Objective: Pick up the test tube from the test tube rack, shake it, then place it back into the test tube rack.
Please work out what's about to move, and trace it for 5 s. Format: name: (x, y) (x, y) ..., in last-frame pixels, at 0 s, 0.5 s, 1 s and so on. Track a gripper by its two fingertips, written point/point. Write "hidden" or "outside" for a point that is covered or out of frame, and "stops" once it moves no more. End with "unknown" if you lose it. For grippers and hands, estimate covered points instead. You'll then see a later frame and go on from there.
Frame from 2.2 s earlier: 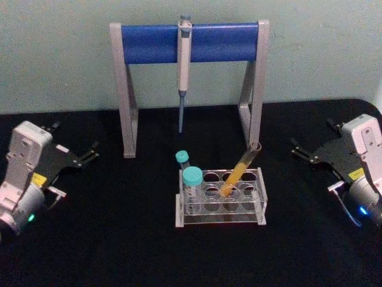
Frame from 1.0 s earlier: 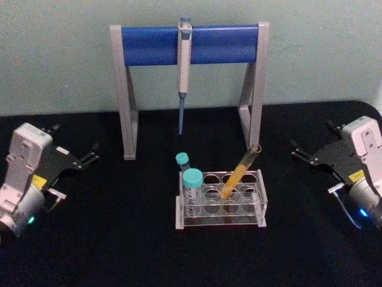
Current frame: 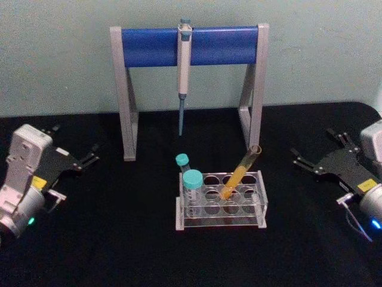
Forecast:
robot's right gripper: (297, 154)/(331, 134) (291, 172)/(322, 152) (274, 192)/(303, 168) (250, 195)/(278, 169) (238, 182)/(265, 159) (231, 175)/(258, 154) (225, 172)/(252, 152) (224, 171)/(251, 150) (227, 168)/(248, 152) (235, 163)/(242, 157) (235, 163)/(242, 158)

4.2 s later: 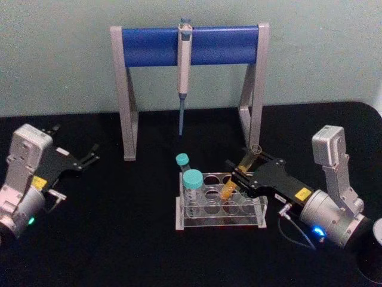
glass test tube with orange liquid: (240, 170) (239, 171) (238, 171) (237, 169) (239, 162) (240, 156) (241, 150) (242, 145) (243, 143) (240, 136) (237, 127)
robot's right gripper: (230, 166)/(245, 154) (235, 163)/(242, 158) (233, 163)/(239, 158) (230, 163)/(236, 157) (233, 158)/(239, 152) (233, 152)/(239, 146) (233, 146)/(239, 140) (234, 141)/(241, 134) (234, 138)/(241, 132) (234, 139)/(241, 132) (217, 138)/(224, 131)

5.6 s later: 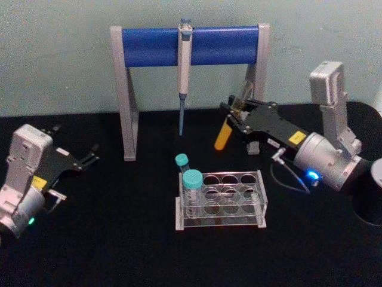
glass test tube with orange liquid: (233, 116) (240, 133) (240, 144) (225, 130) (247, 122) (245, 140) (223, 134) (239, 116) (250, 134) stops
robot's right gripper: (226, 108)/(233, 102) (250, 116)/(257, 110) (227, 139)/(234, 133) (213, 121)/(220, 114) (245, 118)/(251, 112) (234, 142)/(241, 135) (210, 127)/(216, 120) (233, 112)/(239, 106) (242, 129)/(249, 123) stops

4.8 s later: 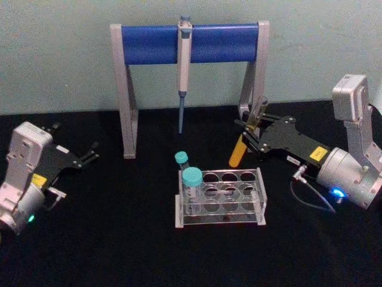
glass test tube with orange liquid: (248, 132) (252, 136) (260, 142) (260, 147) (259, 152) (258, 156) (256, 161) (255, 164) (255, 167) (256, 166) (257, 163)
robot's right gripper: (240, 127)/(247, 121) (245, 129)/(252, 122) (252, 135)/(259, 128) (253, 140)/(259, 134) (253, 147)/(259, 141) (251, 152)/(257, 146) (248, 157)/(254, 151) (248, 161)/(254, 155) (247, 163)/(253, 157) (246, 164)/(253, 157) (240, 169)/(258, 151)

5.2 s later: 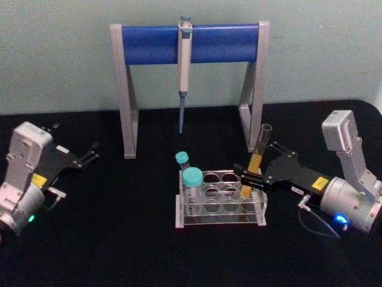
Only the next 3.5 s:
robot's right gripper: (239, 171)/(260, 149) (248, 166)/(274, 145) (262, 155)/(291, 134) (289, 120)/(322, 104) (294, 118)/(328, 106) (282, 136)/(315, 124) stops

